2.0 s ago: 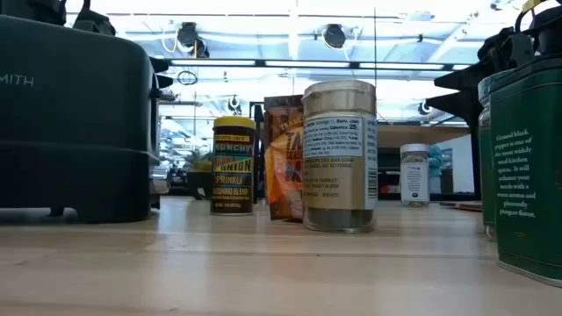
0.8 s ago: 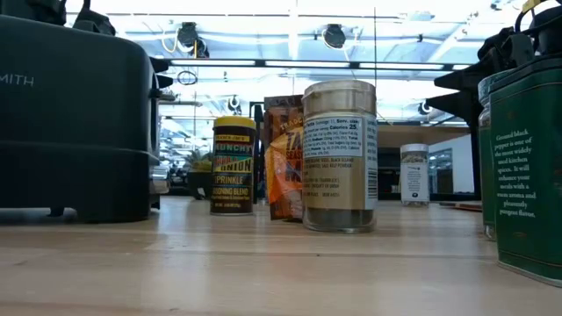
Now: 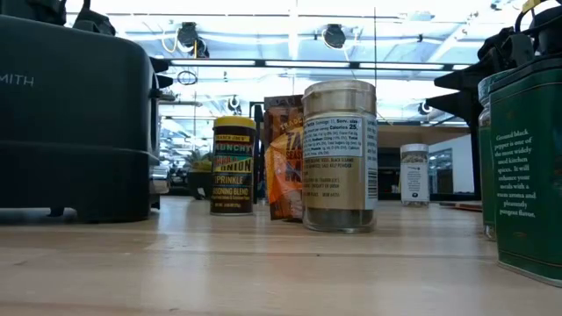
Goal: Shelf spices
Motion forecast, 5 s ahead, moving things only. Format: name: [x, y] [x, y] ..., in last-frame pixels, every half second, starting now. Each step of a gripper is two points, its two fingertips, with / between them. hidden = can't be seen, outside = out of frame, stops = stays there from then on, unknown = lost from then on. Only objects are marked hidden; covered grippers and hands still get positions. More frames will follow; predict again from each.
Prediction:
robot's right gripper: [434, 85]/[426, 103] [434, 85]/[426, 103] [434, 85]/[426, 103] [434, 85]/[426, 103] [434, 85]/[426, 103] [434, 85]/[426, 103] [434, 85]/[426, 103] [434, 75]/[426, 93] outside/[446, 24] outside outside

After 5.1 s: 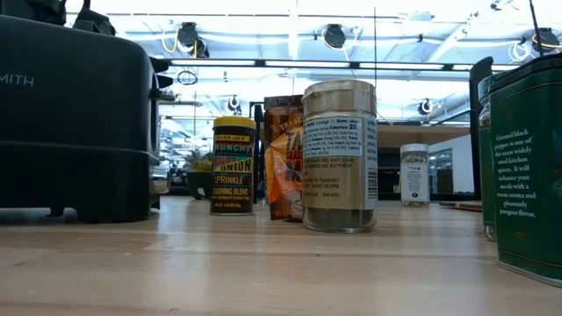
robot's left gripper: [175, 81]/[170, 67] [175, 81]/[170, 67] [175, 81]/[170, 67] [175, 80]/[170, 67] [175, 80]/[170, 67] [175, 80]/[170, 67] [175, 78]/[170, 67] [172, 52]/[167, 33] [171, 42]/[162, 18] outside [226, 5]/outside
robot's right gripper: outside [400, 33]/[395, 57] outside outside outside [374, 45]/[367, 66] outside outside outside outside outside

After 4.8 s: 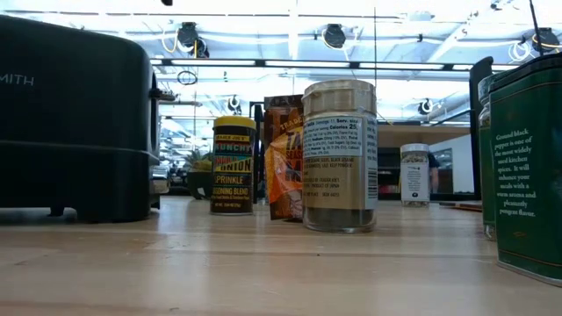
robot's left gripper: outside [227, 64]/[221, 48] [298, 16]/outside outside outside outside outside outside [249, 35]/[231, 12] [250, 70]/[230, 55] [237, 80]/[220, 67]
robot's right gripper: outside [440, 1]/[430, 28] [384, 27]/[372, 54] outside outside outside outside outside outside outside outside

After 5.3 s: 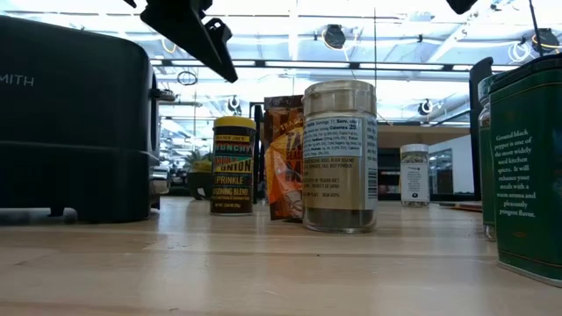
onion seasoning shaker with yellow lid: [234, 165] [234, 165] [234, 165] [236, 164] [233, 165] [231, 166] [231, 166] [231, 165] [232, 150] [237, 119] [243, 79]
robot's left gripper: [237, 81]/[220, 68] [236, 118]/[223, 111] [243, 119]/[231, 108] [250, 128]/[241, 121] [256, 117]/[246, 110] [246, 124]/[235, 119] [245, 135]/[232, 129] [245, 146]/[234, 144] [244, 142]/[233, 140] [247, 103]/[239, 97] [258, 62]/[251, 54]
robot's right gripper: outside outside outside outside outside/[421, 1] outside/[421, 1] outside/[421, 2] outside outside outside/[415, 11] outside/[398, 5]

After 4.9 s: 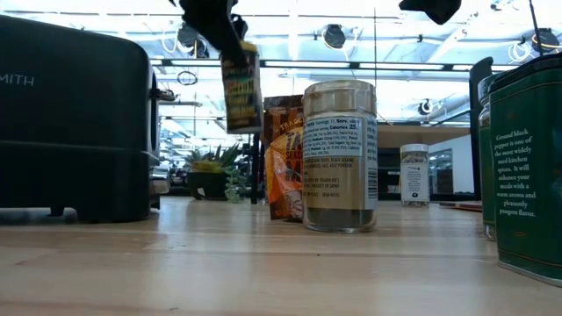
onion seasoning shaker with yellow lid: [241, 87] [250, 49] [260, 19] [268, 12] [276, 5] [275, 9] [276, 7] [275, 1] [274, 0] [279, 0] [284, 0]
robot's left gripper: [254, 71]/[247, 63] [260, 38]/[253, 29] [267, 5]/outside outside outside outside outside outside outside outside outside
robot's right gripper: outside/[401, 6] outside outside/[327, 7] outside/[292, 14] outside/[285, 20] [268, 0]/[275, 22] [270, 7]/[274, 20] outside/[273, 11] outside/[273, 10] outside/[274, 9] outside

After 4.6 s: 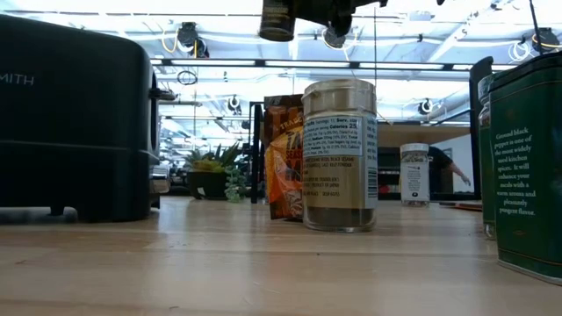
onion seasoning shaker with yellow lid: [280, 0] [285, 0] [290, 0] [293, 0] [293, 2] [306, 9] [337, 17] [357, 48] [374, 63] [389, 78] [399, 94]
robot's left gripper: outside outside outside outside outside outside outside [298, 4]/outside [296, 24]/[293, 5] stops
robot's right gripper: outside/[279, 9] outside outside/[290, 3] outside/[290, 6] [286, 3]/[290, 13] [298, 7]/[301, 16] [333, 20]/[335, 27] [354, 54]/[357, 60] [370, 61]/[372, 67] [387, 77]/[389, 83] [395, 94]/[400, 99]

